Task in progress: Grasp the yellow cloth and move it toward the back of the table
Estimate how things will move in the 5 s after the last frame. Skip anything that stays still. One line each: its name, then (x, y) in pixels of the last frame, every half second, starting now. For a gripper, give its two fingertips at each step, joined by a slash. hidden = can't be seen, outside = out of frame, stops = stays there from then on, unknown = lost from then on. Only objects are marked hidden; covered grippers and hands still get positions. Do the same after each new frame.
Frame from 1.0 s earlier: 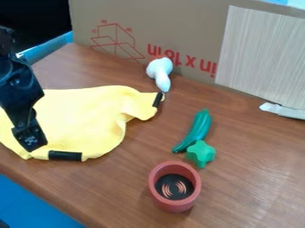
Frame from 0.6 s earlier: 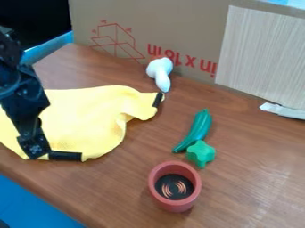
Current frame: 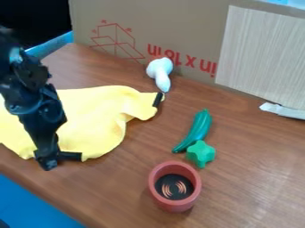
yellow cloth with black tape: (72, 120) (72, 120) (72, 120) (71, 118) (69, 123) (70, 121) (72, 120) (73, 114) (73, 105) (72, 98) (71, 91)
black robot gripper: (50, 168)/(51, 142) (61, 176)/(61, 148) (64, 177)/(64, 149) (69, 167)/(67, 149) (66, 168)/(64, 155) (65, 139)/(63, 130) (64, 110)/(61, 105) (67, 84)/(63, 80) (72, 59)/(69, 56) (73, 49)/(69, 45) (74, 40)/(70, 38)

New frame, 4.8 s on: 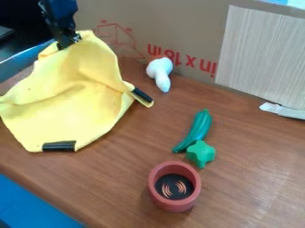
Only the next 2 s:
black robot gripper: (72, 42)/(68, 39) (77, 41)/(72, 37) (79, 50)/(75, 42) (81, 59)/(77, 47) (82, 65)/(79, 49)

